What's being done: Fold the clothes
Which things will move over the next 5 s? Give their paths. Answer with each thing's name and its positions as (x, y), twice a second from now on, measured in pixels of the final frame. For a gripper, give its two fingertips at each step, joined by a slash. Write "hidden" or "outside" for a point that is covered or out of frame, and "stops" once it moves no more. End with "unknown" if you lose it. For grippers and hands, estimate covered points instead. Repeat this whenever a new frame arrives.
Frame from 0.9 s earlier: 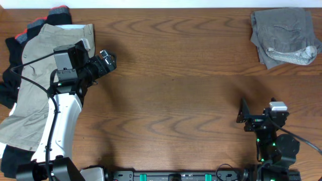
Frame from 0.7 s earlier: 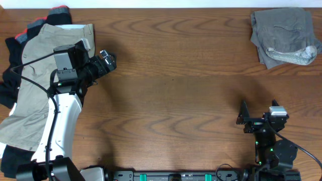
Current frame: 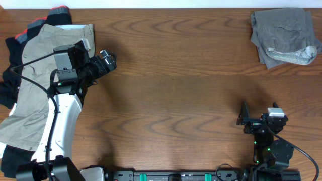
robot's left gripper: (96, 64)/(115, 55) (96, 64)/(115, 55) (96, 64)/(115, 55) (96, 64)/(115, 55) (96, 64)/(115, 55) (89, 65)/(113, 61) (89, 84)/(117, 89) (93, 97)/(120, 101) (85, 103)/(111, 101) stops

